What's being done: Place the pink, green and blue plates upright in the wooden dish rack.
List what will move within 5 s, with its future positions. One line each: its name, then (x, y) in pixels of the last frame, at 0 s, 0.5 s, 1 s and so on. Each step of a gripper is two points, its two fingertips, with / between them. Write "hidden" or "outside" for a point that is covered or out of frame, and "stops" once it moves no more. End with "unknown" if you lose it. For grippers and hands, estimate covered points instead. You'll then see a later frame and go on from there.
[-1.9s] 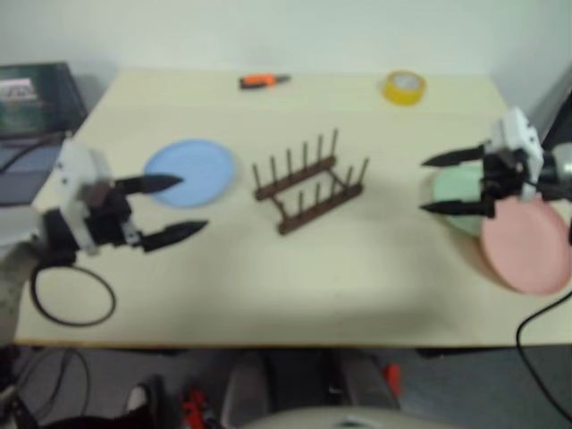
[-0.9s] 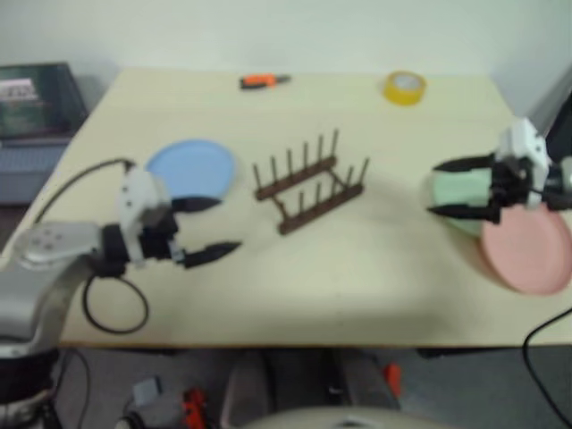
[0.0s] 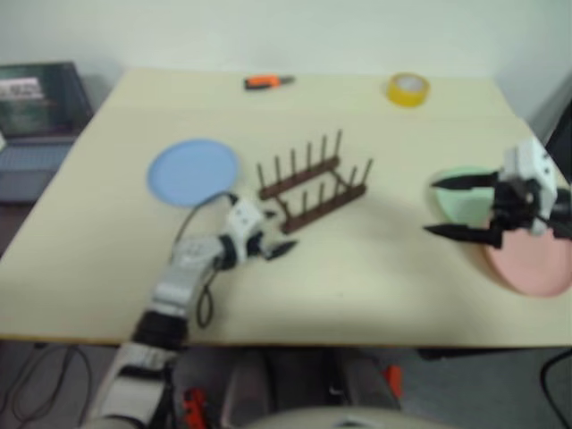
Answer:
brown wooden dish rack: (314, 185) (327, 185) (338, 193) (380, 212) (402, 216) (407, 213) stops
left gripper: (278, 214)/(299, 241) (298, 220)/(307, 231) (307, 229)/(313, 236) (337, 241)/(343, 251) (355, 244)/(361, 255) (360, 240)/(366, 250) (358, 236)/(364, 248) (349, 229)/(357, 260) (352, 227)/(362, 262) (359, 227)/(369, 261) (365, 227)/(376, 259)
right gripper: (430, 185)/(423, 228) (431, 186)/(421, 229) (432, 188)/(422, 230) (454, 194)/(442, 236) (469, 198)/(455, 241) (469, 196)/(455, 240) (469, 196)/(455, 240) (466, 198)/(452, 241) (466, 210)/(448, 247) (466, 225)/(445, 254) (463, 226)/(441, 252)

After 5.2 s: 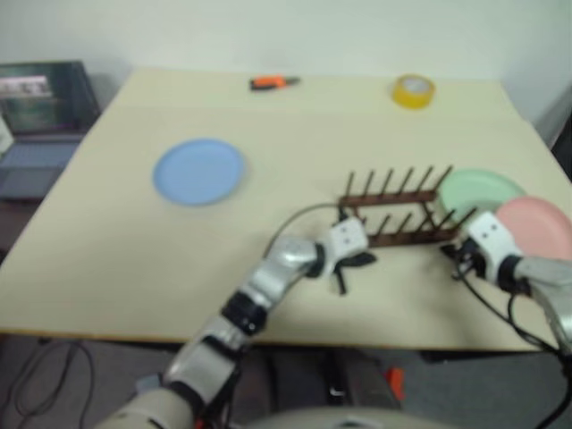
brown wooden dish rack: (404, 211) (396, 205) (385, 196) (382, 191) (381, 190) (380, 188) (378, 182) (376, 174) (374, 167) (373, 164) (373, 161)
pink plate: (540, 248) (535, 247) (528, 249) (523, 258) (534, 269) stops
left gripper: (366, 227)/(378, 258) (361, 220)/(375, 250) (354, 213)/(369, 240) (348, 205)/(364, 232) (346, 203)/(361, 230) (345, 201)/(360, 227) (341, 198)/(353, 215) (338, 189)/(348, 203) (338, 183)/(348, 196) (337, 180)/(347, 194) (324, 170)/(337, 183)
right gripper: (461, 223)/(439, 248) (449, 214)/(430, 233) (436, 206)/(420, 223) (432, 202)/(416, 219) (439, 198)/(422, 216) (428, 197)/(417, 212) (421, 197)/(413, 209) (413, 190)/(405, 202) (405, 182)/(398, 193) (401, 178)/(393, 189) (405, 174)/(393, 186)

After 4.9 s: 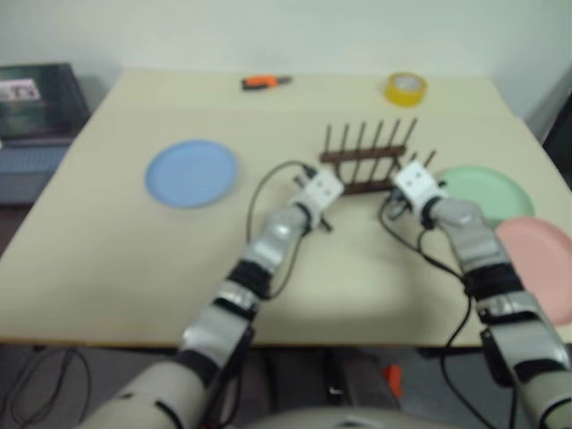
pink plate: (535, 270) (535, 270) (538, 272) (538, 272) (538, 272) (538, 271) (540, 269) (520, 193) (494, 100) (460, 40) (453, 54)
left gripper: (333, 176)/(344, 190) (291, 147)/(307, 156) (298, 176)/(313, 209) (310, 179)/(324, 224) (349, 187)/(364, 232) (367, 186)/(385, 231) (366, 184)/(382, 229) (361, 175)/(378, 219) (355, 166)/(373, 211) (350, 160)/(369, 205) (343, 159)/(363, 204)
right gripper: (399, 174)/(390, 187) (428, 173)/(407, 182) (473, 173)/(452, 190) (516, 205)/(475, 228) (505, 236)/(469, 261) (500, 254)/(474, 270) (498, 263)/(490, 271) (487, 189)/(481, 195) (473, 98)/(468, 103) (460, 35)/(456, 39) (465, 45)/(462, 48)

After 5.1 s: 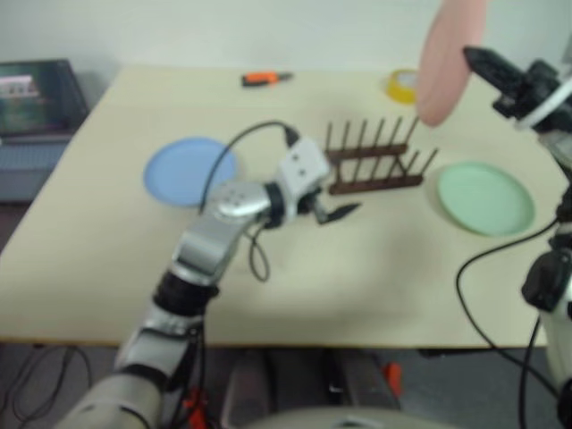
pink plate: (451, 57) (442, 75) (438, 84) (435, 90) (433, 96) (431, 112) (431, 125) (435, 127) (431, 127) stops
left gripper: (341, 159)/(362, 204) (341, 159)/(362, 204) (340, 160)/(361, 205) (339, 161)/(359, 206) (337, 162)/(357, 206) (337, 161)/(358, 206) (338, 162)/(359, 206) (342, 165)/(362, 210) (347, 170)/(368, 217) (352, 174)/(373, 220) (350, 174)/(370, 219)
right gripper: (467, 47)/(463, 50) (455, 72)/(451, 74) (452, 80)/(449, 83) (451, 86)/(447, 88) (450, 91)/(446, 94) (447, 98)/(443, 101) (453, 103)/(446, 108) (490, 112)/(471, 128) (482, 167)/(460, 188) (467, 199)/(442, 219) (465, 206)/(450, 219)

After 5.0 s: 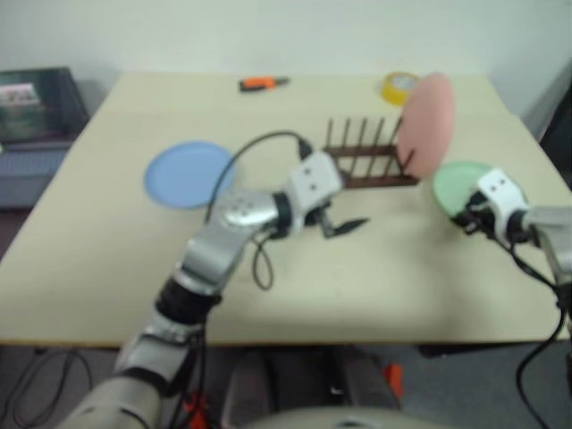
green plate: (481, 198) (489, 196) (502, 191) (528, 152) (547, 29) (452, 2) (404, 23) (392, 54) (383, 80) (386, 92) (387, 99)
left gripper: (350, 174)/(370, 219) (350, 173)/(370, 217) (351, 173)/(371, 216) (352, 170)/(372, 214) (349, 162)/(370, 207) (337, 165)/(359, 209) (323, 151)/(347, 195) (306, 139)/(330, 181) stops
right gripper: (465, 206)/(450, 219) (467, 208)/(459, 214) (481, 200)/(474, 204) (509, 155)/(503, 159) (548, 38)/(542, 42) outside (423, 6)/(419, 7) (410, 28)/(406, 31) (399, 61)/(395, 63) (400, 72)/(397, 74) (403, 79)/(399, 81)

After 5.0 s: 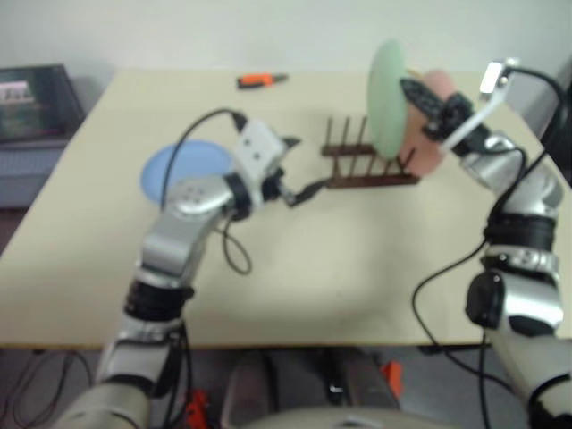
green plate: (387, 99) (390, 117) (389, 128) (389, 129) (389, 127) (388, 126) (389, 126) stops
left gripper: (302, 140)/(327, 181) (303, 141)/(328, 183) (305, 143)/(330, 184) (309, 143)/(333, 184) (310, 145)/(335, 186) (298, 141)/(325, 181) (186, 130)/(225, 152) (131, 157)/(165, 154) (148, 185)/(169, 175) (153, 186)/(167, 177) (154, 181)/(158, 170)
right gripper: (403, 79)/(399, 81) (402, 82)/(397, 84) (408, 89)/(388, 93) (412, 93)/(378, 103) (412, 75)/(382, 90) (414, 47)/(387, 68) (347, 91)/(332, 123) (295, 134)/(285, 169) (295, 140)/(284, 174) (300, 141)/(288, 174) (302, 140)/(290, 173)

